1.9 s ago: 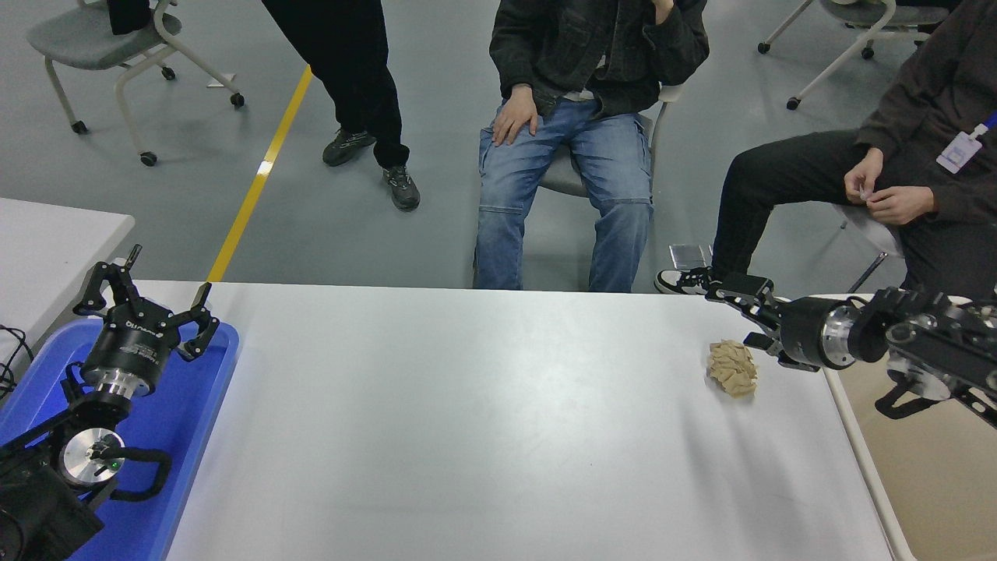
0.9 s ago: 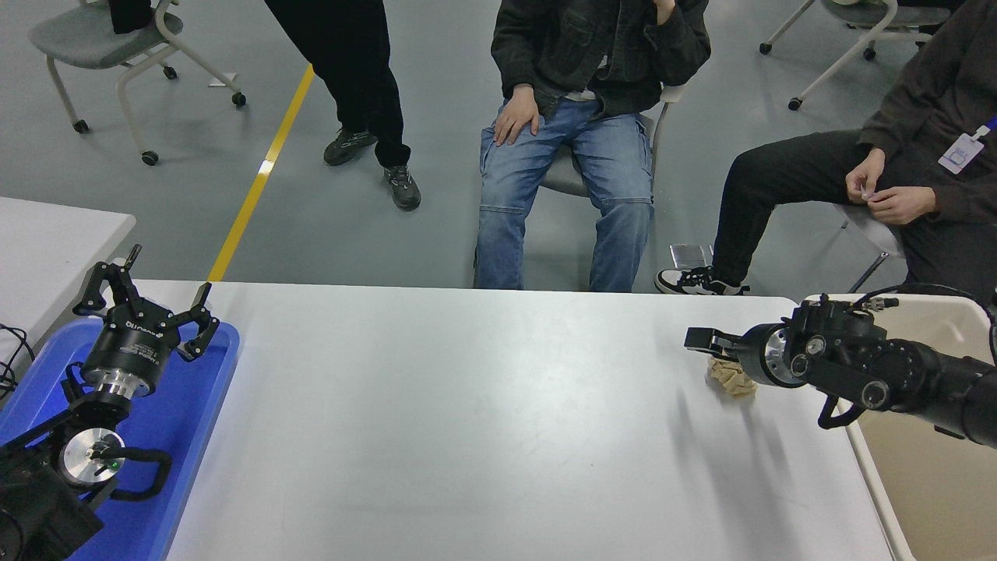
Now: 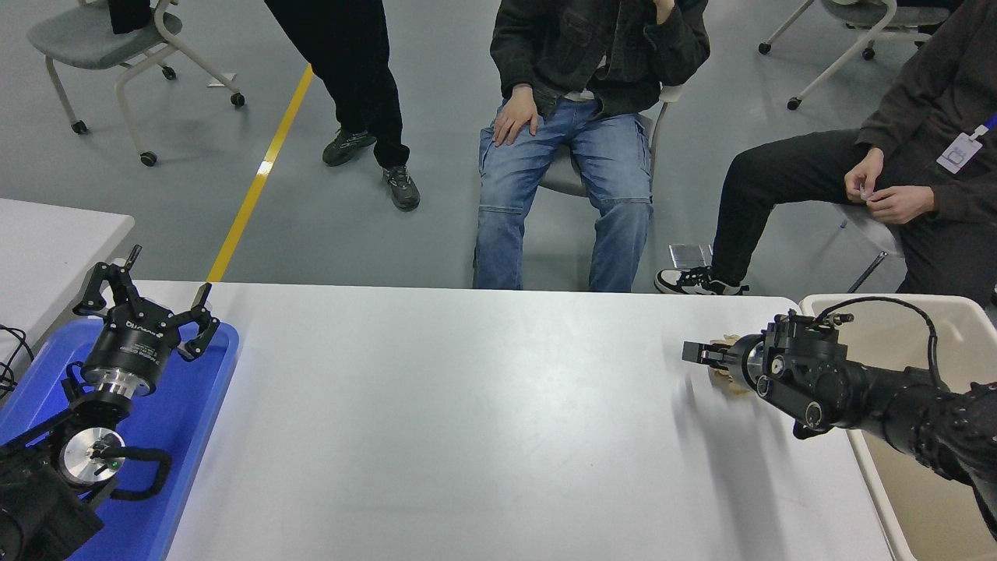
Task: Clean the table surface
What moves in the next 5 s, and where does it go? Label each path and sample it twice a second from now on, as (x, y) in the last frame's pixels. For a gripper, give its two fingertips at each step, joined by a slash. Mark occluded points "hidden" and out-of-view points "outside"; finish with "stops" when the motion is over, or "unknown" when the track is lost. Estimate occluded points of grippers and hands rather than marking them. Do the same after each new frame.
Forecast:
crumpled brown paper ball: (732, 368) (731, 365) (728, 362) (728, 363) (734, 366) (734, 366) (734, 351) (723, 332) (740, 320) (795, 309) (868, 282)
robot's right gripper: (689, 351)/(744, 361) (692, 352)/(748, 359) (689, 355)/(743, 359) (715, 359)/(720, 360) (716, 363)/(716, 363) (712, 358)/(712, 358) (710, 347)/(710, 347) (689, 327)/(689, 327) (701, 315)/(701, 315) (747, 307)/(747, 307) (806, 269)/(806, 269)

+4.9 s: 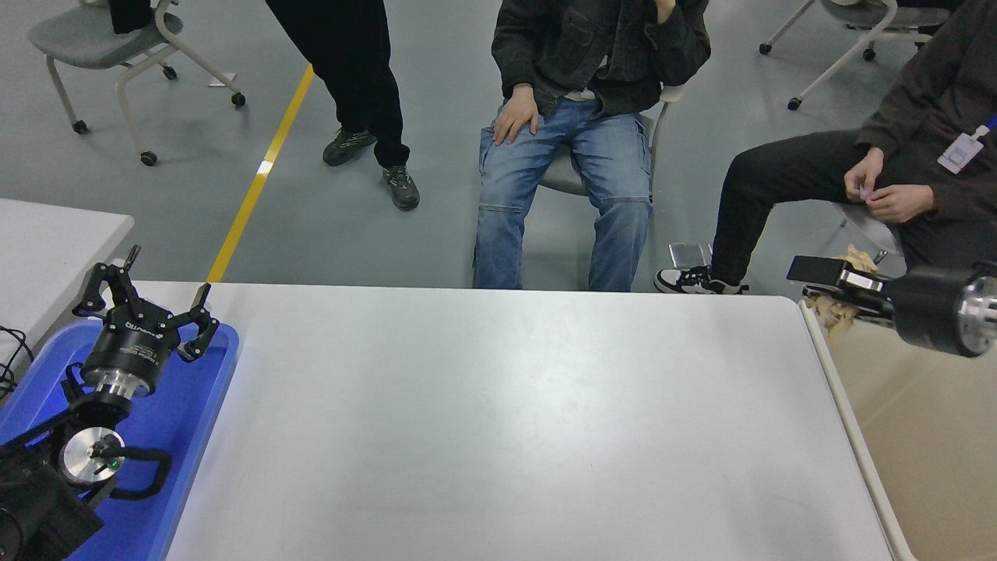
crumpled brown paper ball: (843, 290) (949, 259) (995, 265) hidden hidden hidden (981, 392) (965, 389) (964, 386) hidden hidden
robot's right gripper: (789, 281)/(789, 281) (895, 230)/(895, 230) outside outside outside outside (979, 364)/(979, 364) (966, 344)/(968, 383) (972, 332)/(974, 389) stops

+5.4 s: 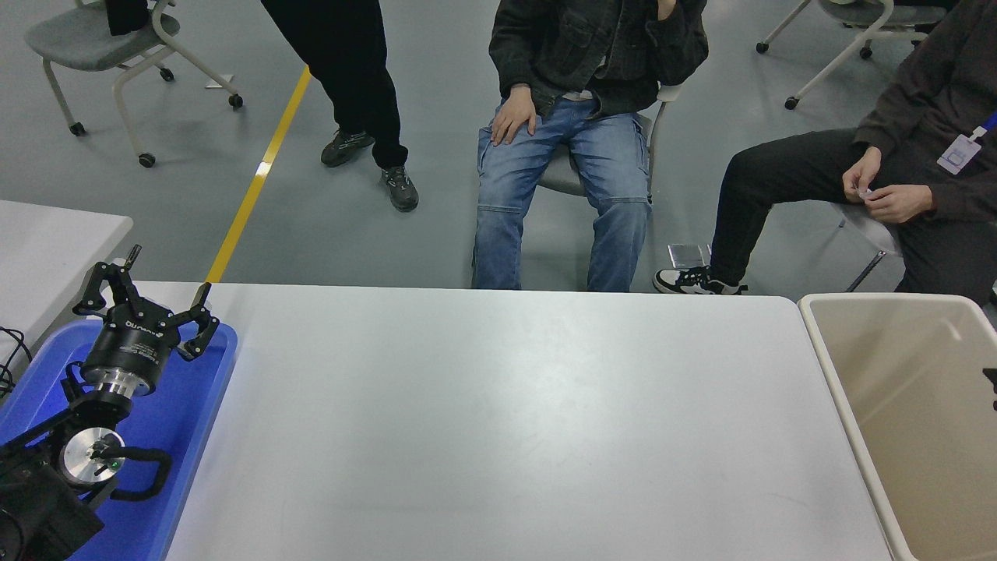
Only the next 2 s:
robot's right gripper: outside/(995, 366) (963, 259)/(924, 310) (890, 225)/(843, 272) (841, 228)/(785, 268) (785, 243)/(731, 279)

